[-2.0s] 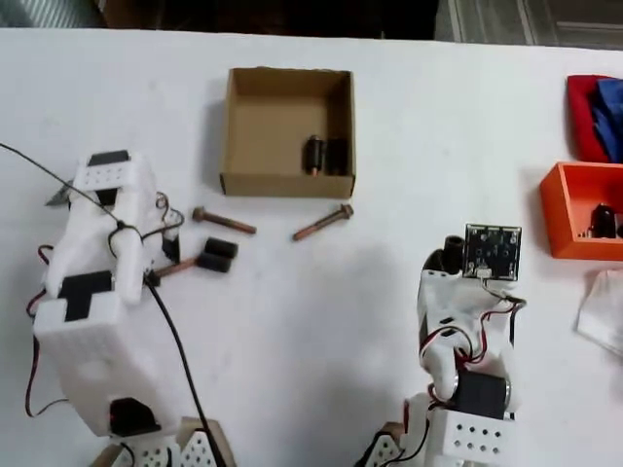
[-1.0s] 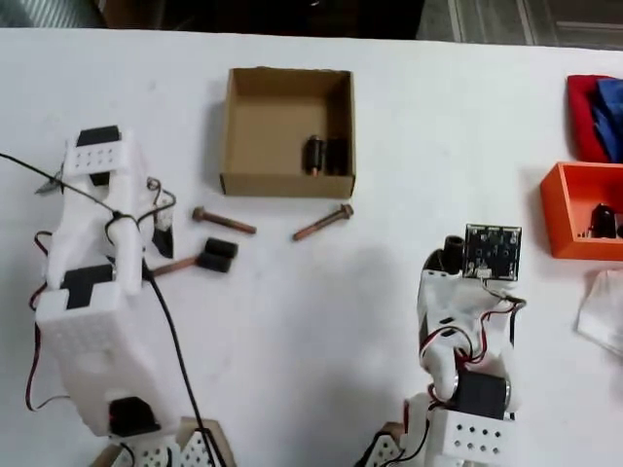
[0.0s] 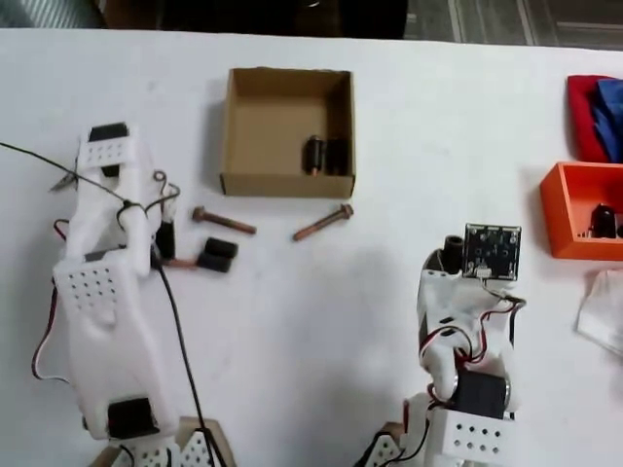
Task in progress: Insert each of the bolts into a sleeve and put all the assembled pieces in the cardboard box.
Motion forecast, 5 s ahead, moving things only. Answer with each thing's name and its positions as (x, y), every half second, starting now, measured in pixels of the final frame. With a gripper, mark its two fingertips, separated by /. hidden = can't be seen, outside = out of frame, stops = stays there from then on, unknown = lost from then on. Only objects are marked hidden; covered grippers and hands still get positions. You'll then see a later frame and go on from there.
copper bolt: (167, 262) (163, 245) (165, 243) (165, 244) (164, 245) (161, 246) (158, 246) (159, 243) (167, 246) (215, 231) (206, 198)
black sleeve: (453, 253) (453, 253) (453, 253) (453, 253) (453, 253) (453, 253) (453, 253) (453, 253) (453, 253) (453, 248) (388, 224)
left gripper: (156, 268)/(170, 259) (148, 244)/(163, 237) (137, 235)/(161, 225) (139, 245)/(165, 239) (141, 249)/(166, 245) (141, 244)/(162, 239) (140, 241)/(159, 233) (137, 241)/(161, 227) (153, 239)/(165, 232) (201, 210)/(218, 204) (183, 175)/(201, 171)
right gripper: (439, 252)/(464, 252) (439, 252)/(464, 252) (439, 252)/(464, 252) (439, 252)/(464, 252) (439, 252)/(464, 252) (439, 252)/(464, 252) (439, 252)/(464, 252) (439, 252)/(464, 252) (439, 252)/(464, 252) (439, 247)/(464, 247) (376, 224)/(400, 222)

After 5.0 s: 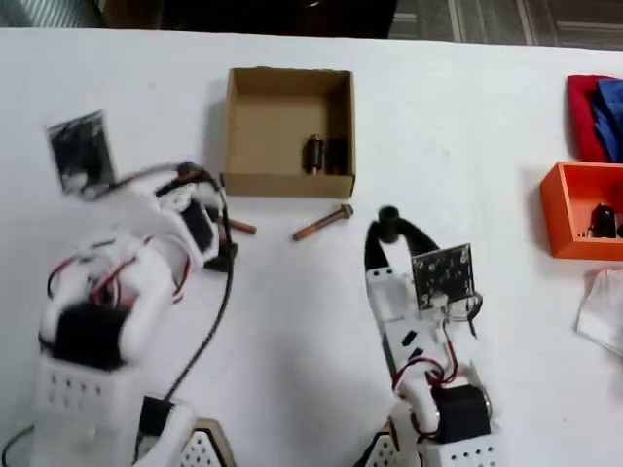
copper bolt: (206, 198) (279, 167) (356, 159) (358, 164) (354, 169) (348, 190) (348, 203) (349, 201) (359, 206) (369, 211) (354, 166)
black sleeve: (388, 224) (359, 216) (358, 211) (359, 213) (357, 213) (357, 213) (357, 213) (359, 213) (364, 212) (370, 211) hidden
left gripper: (183, 175)/(201, 171) (255, 140)/(275, 138) (338, 129)/(360, 130) (346, 133)/(369, 138) (340, 137)/(365, 142) (329, 159)/(356, 164) (330, 176)/(356, 181) (294, 178)/(320, 181) (214, 191)/(238, 192) (134, 204)/(157, 203) (106, 246)/(126, 244)
right gripper: (376, 224)/(400, 222) (346, 217)/(371, 212) (347, 213)/(371, 204) (347, 214)/(371, 205) (346, 214)/(369, 206) (346, 214)/(369, 206) (345, 214)/(369, 206) (346, 213)/(370, 206) (351, 212)/(376, 204) (355, 210)/(382, 203) (341, 163)/(366, 158)

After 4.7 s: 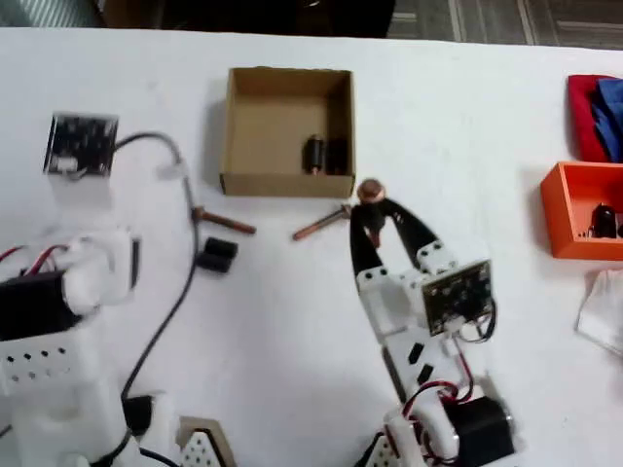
copper bolt: (373, 213) (342, 134) (324, 129) (310, 141) (302, 144) (295, 147) hidden hidden hidden hidden hidden
black sleeve: (372, 210) hidden hidden (310, 140) hidden hidden hidden hidden (300, 156) hidden hidden
left gripper: (102, 209)/(125, 207) (108, 270)/(126, 268) (111, 286)/(128, 284) (113, 290)/(130, 288) (113, 290)/(130, 288) (113, 290)/(130, 288) (113, 290)/(130, 288) (113, 290)/(130, 288) (110, 290)/(127, 287) (101, 290)/(119, 286) (74, 305)/(91, 299)
right gripper: (357, 209)/(385, 202) (330, 133)/(354, 128) (314, 129)/(335, 124) (300, 142)/(320, 138) (293, 145)/(313, 142) (286, 148)/(307, 144) (290, 156)/(312, 152) (288, 154)/(313, 149) (273, 152)/(299, 145) (239, 161)/(265, 149) (223, 208)/(248, 193)

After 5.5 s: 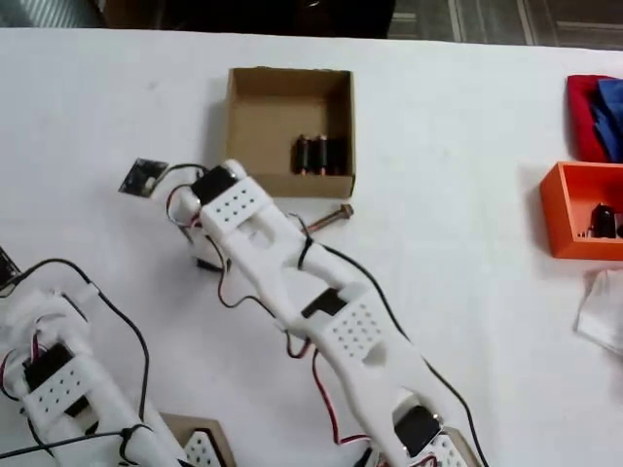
copper bolt: hidden hidden hidden (224, 221) (224, 221) (224, 221) (224, 221) (223, 223) (223, 225) (221, 230) (217, 238)
black sleeve: (213, 262) (210, 268) (206, 274) stops
left gripper: (47, 321)/(64, 311) (57, 307)/(76, 297) (68, 293)/(88, 283) (91, 275)/(113, 265) (134, 253)/(156, 240) (177, 230)/(199, 216) (187, 226)/(211, 208) (191, 233)/(217, 209) (194, 238)/(220, 213) (196, 237)/(216, 219) (170, 235)/(184, 226)
right gripper: (207, 256)/(231, 237) (239, 219)/(262, 203) (271, 183)/(293, 169) (305, 171)/(327, 160) (343, 198)/(364, 187) (381, 224)/(402, 214) (388, 230)/(410, 219) stops

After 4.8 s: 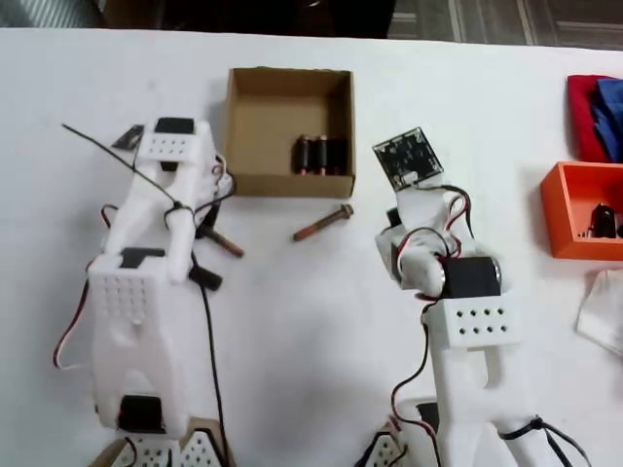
copper bolt: (217, 238) hidden hidden hidden (123, 267) (123, 267) (130, 255) (147, 213) (198, 156) (232, 126) (255, 131)
black sleeve: (398, 222) (399, 220) (399, 219) (399, 219) (399, 219) (399, 219) (402, 222) (399, 223) (367, 195) (336, 177) (332, 188)
left gripper: (197, 235)/(210, 226) (129, 234)/(144, 226) (61, 233)/(77, 227) (66, 255)/(84, 251) (114, 250)/(131, 249) (115, 249)/(132, 248) (122, 237)/(139, 236) (137, 190)/(156, 189) (180, 132)/(202, 131) (208, 103)/(231, 101) (231, 108)/(255, 107)
right gripper: (388, 230)/(410, 219) (389, 229)/(410, 218) (389, 228)/(411, 217) (389, 228)/(411, 217) (389, 228)/(411, 217) (389, 228)/(411, 217) (392, 231)/(414, 220) (388, 231)/(411, 221) (354, 200)/(379, 192) (323, 181)/(348, 174) (319, 190)/(344, 185)

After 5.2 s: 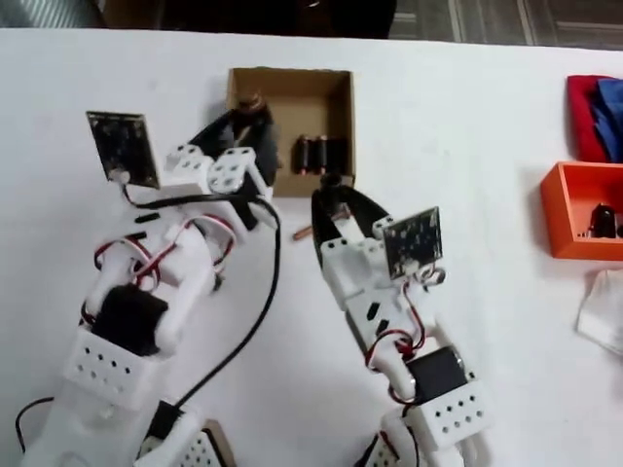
copper bolt: (265, 133) (301, 138) (311, 150) (317, 152) (326, 164) (326, 187) (330, 202) (334, 164) (338, 125) hidden (291, 141)
black sleeve: (330, 193) (330, 194) (330, 194) (330, 194) (329, 194) (327, 195) (328, 197) (333, 162) (338, 125) hidden hidden
left gripper: (240, 110)/(265, 109) (274, 114)/(298, 114) (286, 124)/(310, 123) (294, 125)/(318, 125) (305, 139)/(330, 141) (304, 165)/(333, 169) (301, 175)/(336, 185) (186, 215)/(211, 220) (103, 273)/(133, 271) (105, 282)/(136, 280) (105, 282)/(136, 280)
right gripper: (317, 194)/(343, 189) (316, 195)/(342, 188) (316, 195)/(342, 188) (316, 195)/(342, 188) (316, 195)/(341, 188) (315, 197)/(340, 190) (315, 197)/(341, 191) (319, 164)/(346, 161) (313, 125)/(338, 122) (291, 126)/(313, 121) (281, 141)/(303, 136)

